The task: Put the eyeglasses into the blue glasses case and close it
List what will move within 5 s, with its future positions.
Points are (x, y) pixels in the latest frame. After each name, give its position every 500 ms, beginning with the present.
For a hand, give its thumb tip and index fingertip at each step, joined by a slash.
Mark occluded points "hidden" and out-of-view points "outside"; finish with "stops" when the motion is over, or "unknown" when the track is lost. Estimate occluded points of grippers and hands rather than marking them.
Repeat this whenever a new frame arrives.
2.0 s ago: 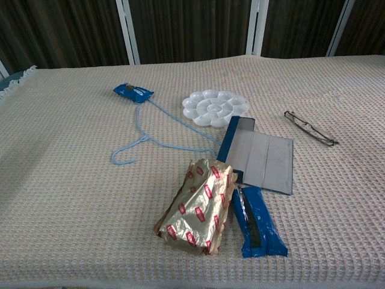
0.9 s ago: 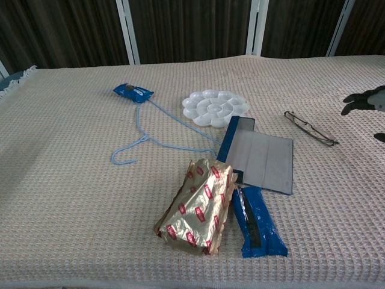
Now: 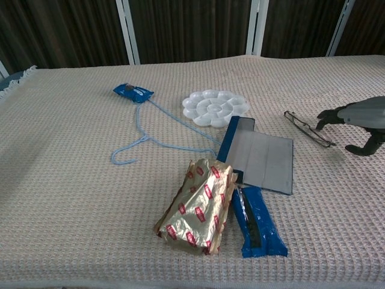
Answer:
wire-frame eyeglasses: (309, 130) (304, 136) (303, 137) (303, 137) (304, 137) (313, 137) (319, 141) (324, 143) (318, 142) (292, 143) (263, 151)
silver and black robot hand: (346, 148)/(317, 129) (342, 152)/(309, 133) (333, 135)/(307, 120) (310, 134)/(288, 124) (313, 138)/(293, 131) (328, 141)/(308, 132) (334, 147)/(316, 135) (331, 146)/(321, 137) (319, 139)/(316, 137) (294, 139)/(291, 138) (265, 147)/(262, 147)

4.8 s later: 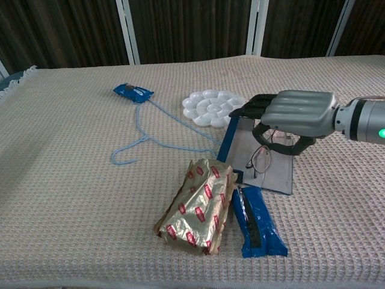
wire-frame eyeglasses: (268, 150) (254, 154) (254, 154) (254, 155) (252, 154) (244, 152) (233, 150) stops
blue glasses case: (254, 156) (254, 156) (254, 156) (254, 156) (254, 156) (253, 156) (249, 157) (246, 158) stops
silver and black robot hand: (271, 146)/(268, 145) (254, 148)/(251, 149) (263, 149)/(238, 132) (268, 151)/(226, 119) (256, 153)/(214, 121) (240, 150)/(200, 119) (229, 147)/(187, 116) (226, 147)/(184, 116) (231, 148)/(189, 114) (253, 157)/(216, 126) (282, 173)/(256, 149)

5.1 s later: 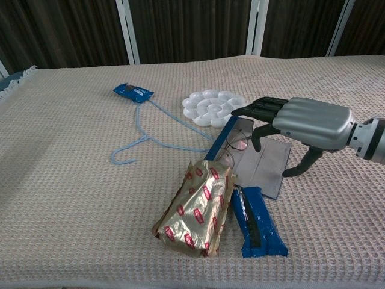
wire-frame eyeglasses: (230, 149) (230, 149) (227, 148) (227, 148) (223, 147) (217, 146) (208, 144) (198, 142) (186, 141) (184, 141) (189, 141)
blue glasses case: (246, 158) (246, 158) (242, 157) (241, 156) (238, 155) (231, 152) (223, 149) (211, 144) (198, 140) (192, 140) (197, 141)
white flower-shaped paint palette: (215, 108) (215, 108) (214, 108) (214, 107) (212, 107) (210, 106) (208, 104) (206, 102) stops
silver and black robot hand: (283, 174)/(259, 151) (286, 173)/(263, 155) (281, 170)/(262, 159) (280, 169)/(261, 159) (276, 167)/(258, 158) (270, 166)/(251, 153) (260, 161)/(246, 152) (247, 152)/(234, 144) (233, 144)/(221, 137) (223, 140)/(214, 135) (226, 143)/(222, 140)

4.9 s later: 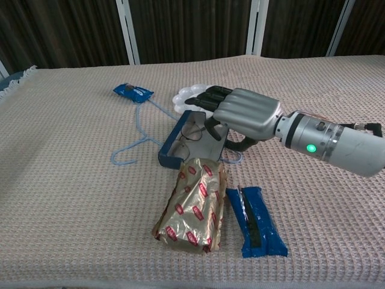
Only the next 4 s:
wire-frame eyeglasses: (186, 141) (202, 141) (245, 151) (278, 158) (277, 158) (270, 156) (264, 153) hidden hidden
blue glasses case: (194, 140) (209, 142) (255, 154) (288, 159) (283, 156) (274, 153) (266, 150) (260, 149) (258, 149)
silver and black robot hand: (223, 142)/(219, 139) (237, 144)/(234, 142) (285, 160)/(281, 157) (322, 160)/(316, 156) (305, 151)/(299, 145) (291, 144)/(286, 138) (279, 138)/(275, 133) (265, 136)/(248, 125) (265, 130)/(231, 97)

